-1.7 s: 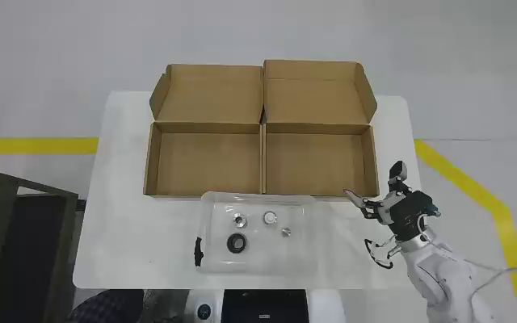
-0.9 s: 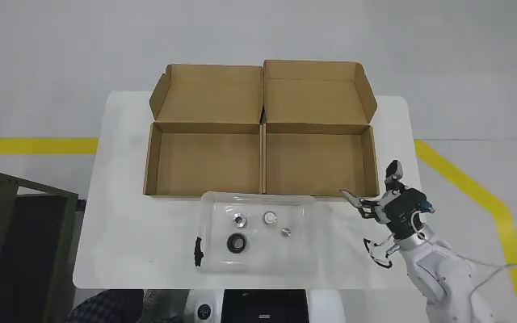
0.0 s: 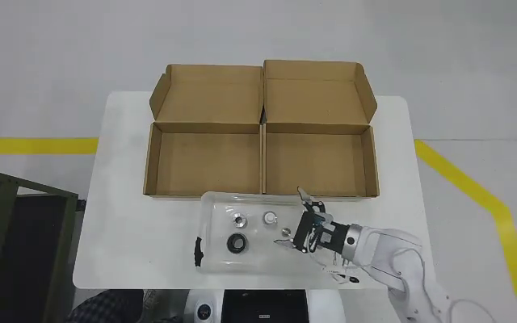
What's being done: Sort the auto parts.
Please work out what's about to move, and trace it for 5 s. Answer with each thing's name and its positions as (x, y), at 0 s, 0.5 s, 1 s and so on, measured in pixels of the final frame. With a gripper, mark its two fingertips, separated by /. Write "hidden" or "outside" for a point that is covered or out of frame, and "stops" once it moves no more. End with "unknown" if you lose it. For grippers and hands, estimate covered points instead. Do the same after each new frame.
small white bottle: (270, 218) (270, 218) (270, 218) (270, 218) (269, 219) (267, 220) (276, 206) (301, 177) (311, 161) (302, 153) (293, 144)
robot's right gripper: (274, 244)/(295, 190) (260, 259)/(270, 202) (261, 259)/(271, 203) (260, 249)/(271, 201) (263, 228)/(268, 209) (259, 229)/(262, 213) (263, 219)/(267, 202) (298, 176)/(303, 163) (304, 166)/(311, 154) (292, 153)/(301, 142) (283, 144)/(293, 133)

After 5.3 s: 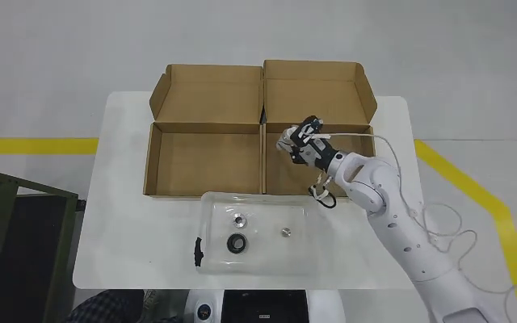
small metal part with yellowish cap: (286, 233) (286, 233) (286, 233) (286, 233) hidden (286, 233) (286, 233) (286, 233) (283, 233) (274, 227) (277, 204)
robot's right gripper: (279, 142)/(289, 132) (278, 144)/(287, 135) (270, 155)/(295, 127) (272, 188)/(300, 139) (270, 245)/(287, 187) (274, 265)/(283, 207) (281, 257)/(289, 204) (281, 245)/(285, 218) (281, 234)/(282, 230) (271, 228)/(272, 223) (267, 208)/(268, 203)

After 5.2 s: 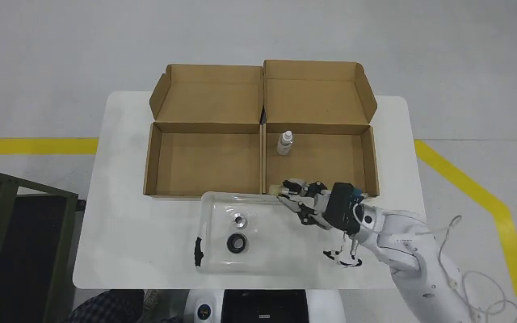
small metal part with yellowish cap: (282, 191) (295, 179) (294, 180) hidden hidden hidden hidden hidden (316, 174) stops
robot's right gripper: (279, 193)/(281, 187) (293, 180)/(295, 175) (292, 182)/(294, 176) (296, 171)/(298, 167) (297, 161)/(300, 157) (298, 160)/(300, 156) (288, 169)/(304, 140) (290, 171)/(307, 142) (266, 209)/(279, 172) (244, 234)/(252, 197) (238, 236)/(242, 206)

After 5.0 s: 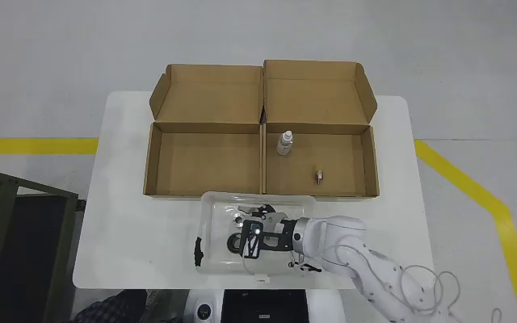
silver metal fitting: (240, 220) (240, 220) (240, 220) hidden hidden (238, 214) (260, 194) (282, 177) (295, 169) (271, 170) (252, 158)
robot's right gripper: (238, 236)/(242, 206) (241, 230)/(245, 202) (240, 231)/(244, 205) (235, 232)/(238, 207) (232, 227)/(234, 211) (228, 226)/(231, 208) (252, 202)/(257, 183) (280, 181)/(286, 163) (285, 177)/(291, 159) (259, 178)/(267, 161) (242, 166)/(250, 151)

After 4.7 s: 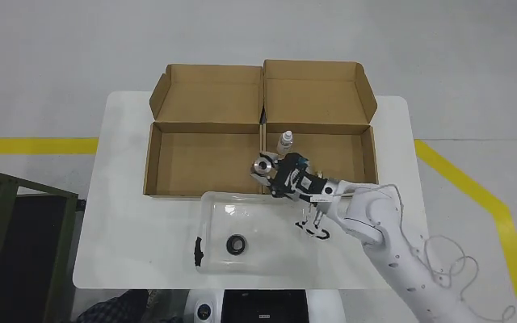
silver metal fitting: (261, 167) (246, 153) hidden hidden hidden hidden (239, 151) stops
robot's right gripper: (251, 173)/(259, 158) (239, 160)/(246, 146) (231, 150)/(238, 136) (231, 153)/(238, 141) (230, 157)/(239, 141) (220, 154)/(230, 133) (214, 194)/(222, 169) (227, 242)/(231, 214) (236, 259)/(239, 230) (238, 261)/(240, 229) (234, 259)/(236, 226)

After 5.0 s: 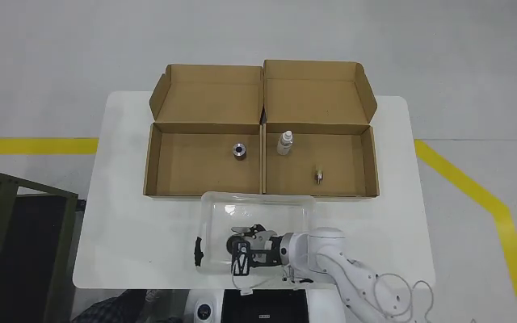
black ring bearing: (236, 245) (233, 244) (232, 239) (236, 231) (247, 218) (258, 206) (259, 202) (251, 188) (243, 174) (238, 167) (237, 169)
robot's right gripper: (234, 259)/(236, 226) (229, 257)/(230, 230) (225, 254)/(226, 230) (229, 242)/(232, 216) (244, 223)/(251, 197) (251, 217)/(258, 192) (251, 215)/(258, 190) (241, 202)/(249, 178) (233, 182)/(241, 160) (231, 176)/(239, 155) (230, 176)/(237, 156)

